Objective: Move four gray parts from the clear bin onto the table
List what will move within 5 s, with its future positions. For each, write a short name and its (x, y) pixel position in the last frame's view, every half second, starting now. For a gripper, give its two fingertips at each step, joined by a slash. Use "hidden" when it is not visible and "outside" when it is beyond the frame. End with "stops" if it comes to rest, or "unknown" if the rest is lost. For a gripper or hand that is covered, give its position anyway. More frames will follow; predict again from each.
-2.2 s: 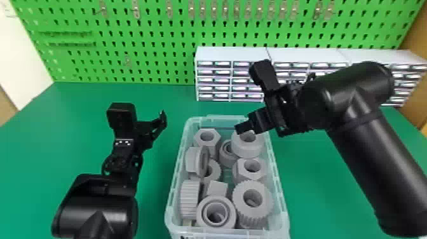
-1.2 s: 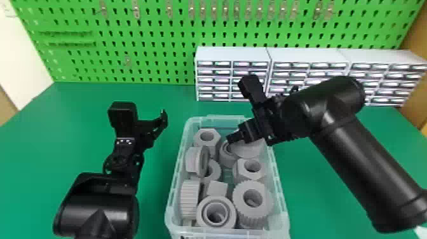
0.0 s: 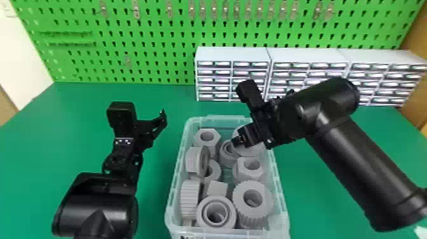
gray round ring: (248, 141) (249, 140) (249, 124) (258, 109) (276, 101) (302, 101) (316, 106) (317, 126) (319, 144) (321, 157) (322, 170)
robot's right gripper: (234, 142)/(241, 140) (234, 141)/(240, 138) (233, 126)/(240, 123) (243, 106)/(250, 104) (262, 100)/(269, 98) (287, 98)/(295, 97) (299, 104)/(307, 103) (306, 118)/(314, 117) (302, 142)/(310, 142) (302, 160)/(309, 159) (308, 174)/(316, 173)

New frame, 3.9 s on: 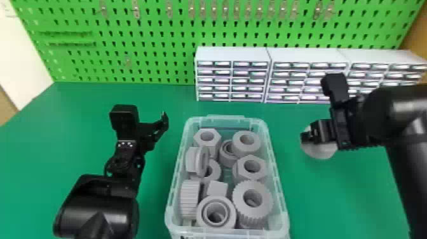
gray round ring: (319, 142) (320, 154) (322, 167) (323, 180) (322, 182) stops
robot's right gripper: (304, 138)/(312, 138) (301, 156)/(308, 156) (307, 172)/(315, 171) (308, 177)/(316, 177) (304, 177)/(319, 177) (302, 178)/(322, 178) (300, 172)/(319, 171) (297, 142)/(316, 140) (289, 119)/(309, 116) (281, 120)/(300, 116) (262, 127)/(280, 121)

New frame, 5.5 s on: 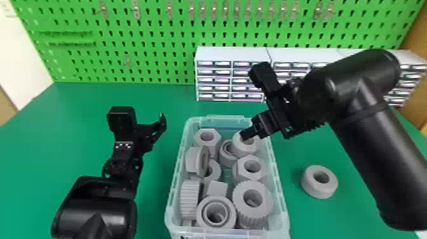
gray hex nut: (250, 171) (250, 171) (250, 171) (250, 171) (250, 171) (250, 171) (250, 171) (250, 171) (250, 171) (249, 165) (249, 151)
robot's right gripper: (242, 136)/(260, 128) (236, 152)/(253, 144) (234, 162)/(250, 153) (233, 167)/(249, 158) (232, 170)/(249, 160) (232, 173)/(249, 164) (233, 176)/(249, 167) (234, 177)/(249, 169) (238, 174)/(243, 171) (237, 172)/(242, 169) (233, 153)/(238, 150)

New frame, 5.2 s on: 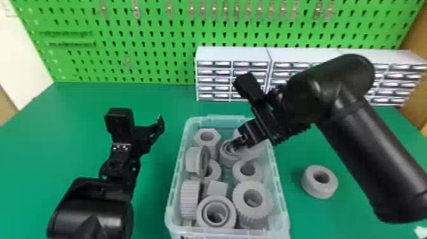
gray round ring: (320, 182) (320, 182) (320, 182) (320, 182) (320, 182) (320, 182) (320, 182) (320, 182) (321, 182) (337, 185) (348, 186)
gray hex nut: (249, 144) (256, 127) (270, 119) (284, 117) (301, 122) (301, 136) (299, 149) (297, 162) (296, 170) (293, 170) (291, 173)
robot's right gripper: (234, 146)/(240, 143) (242, 129)/(248, 126) (255, 120)/(261, 118) (271, 117)/(277, 116) (286, 120)/(293, 120) (286, 135)/(293, 134) (282, 151)/(288, 150) (281, 163)/(288, 162) (281, 171)/(288, 170) (278, 172)/(284, 170) (273, 175)/(279, 173)

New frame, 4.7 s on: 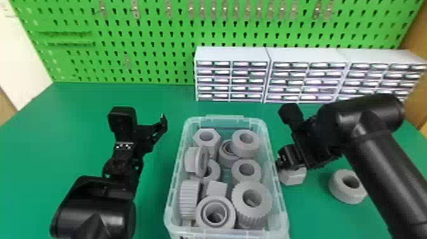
gray hex nut: (292, 169) (291, 176) (294, 179) (298, 183) (301, 186) (303, 190) stops
robot's right gripper: (274, 169)/(280, 168) (275, 176)/(281, 175) (279, 179)/(285, 178) (282, 181)/(288, 180) (287, 186)/(293, 185) (285, 188)/(301, 185) (283, 177)/(299, 174) (278, 149)/(295, 146) (274, 126)/(291, 122) (267, 117)/(284, 113) (259, 112)/(276, 107)

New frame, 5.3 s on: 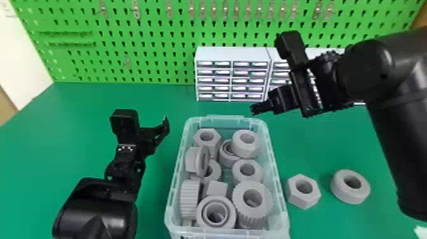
robot's left gripper: (134, 117)/(166, 118) (132, 117)/(165, 119) (132, 117)/(165, 119) (132, 118)/(165, 119) (129, 120)/(162, 121) (125, 118)/(158, 119) (119, 114)/(152, 115) (114, 114)/(148, 114) stops
robot's right gripper: (252, 110)/(269, 105) (234, 114)/(251, 107) (220, 128)/(236, 121) (210, 146)/(225, 137) (208, 155)/(223, 145) (209, 164)/(223, 154) (219, 165)/(234, 155) (228, 171)/(242, 161) (234, 177)/(248, 166) (235, 180)/(248, 169) (241, 187)/(254, 175)

